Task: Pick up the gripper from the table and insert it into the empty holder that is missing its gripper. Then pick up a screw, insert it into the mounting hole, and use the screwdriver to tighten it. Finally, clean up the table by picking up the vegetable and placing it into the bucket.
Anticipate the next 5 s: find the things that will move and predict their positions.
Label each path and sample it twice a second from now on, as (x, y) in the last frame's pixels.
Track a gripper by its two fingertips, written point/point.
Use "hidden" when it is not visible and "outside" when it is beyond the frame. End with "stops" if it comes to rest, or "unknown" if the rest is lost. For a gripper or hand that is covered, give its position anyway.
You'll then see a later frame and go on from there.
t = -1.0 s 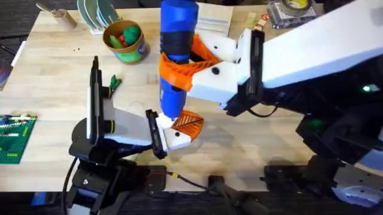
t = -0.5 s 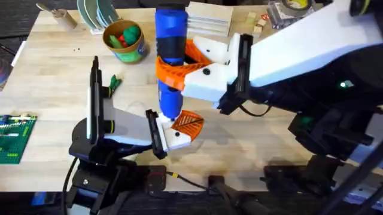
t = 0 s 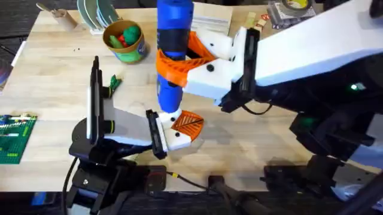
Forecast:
blue electric screwdriver: (173, 51) (173, 57) (173, 60) (173, 60) (214, 56) (265, 52) hidden hidden (267, 66) stops
left gripper: (203, 119)/(203, 121) (203, 119)/(203, 121) (203, 119)/(204, 121) (203, 120)/(204, 122) (203, 120)/(204, 122) (203, 120)/(204, 122) (203, 120)/(204, 122) (203, 120)/(204, 122) (200, 110)/(208, 134) (198, 105)/(211, 141) (187, 91)/(206, 118)
right gripper: (158, 56)/(177, 36) (159, 60)/(177, 40) (159, 62)/(176, 43) (159, 61)/(176, 43) (203, 59)/(216, 43) (258, 57)/(267, 44) (269, 67)/(276, 48) (251, 84)/(260, 48) (244, 83)/(264, 51) (244, 57)/(264, 39) (253, 56)/(267, 41)

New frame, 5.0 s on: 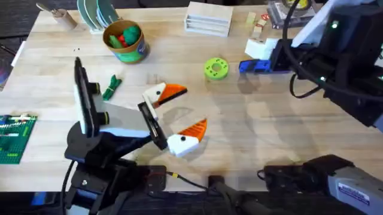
green toy vegetable bundle: (111, 88) (111, 88) (111, 88) (111, 88) (112, 88) (113, 89) (108, 76) (95, 42) (94, 25) (109, 31) (119, 35)
left gripper: (187, 91)/(206, 118) (166, 82)/(162, 97) (144, 74)/(117, 75) (129, 76)/(93, 73) (126, 82)/(93, 78) (126, 84)/(101, 79) (119, 72)/(102, 68) (102, 38)/(89, 37) (98, 18)/(86, 21) (115, 17)/(95, 30) (128, 21)/(103, 37)

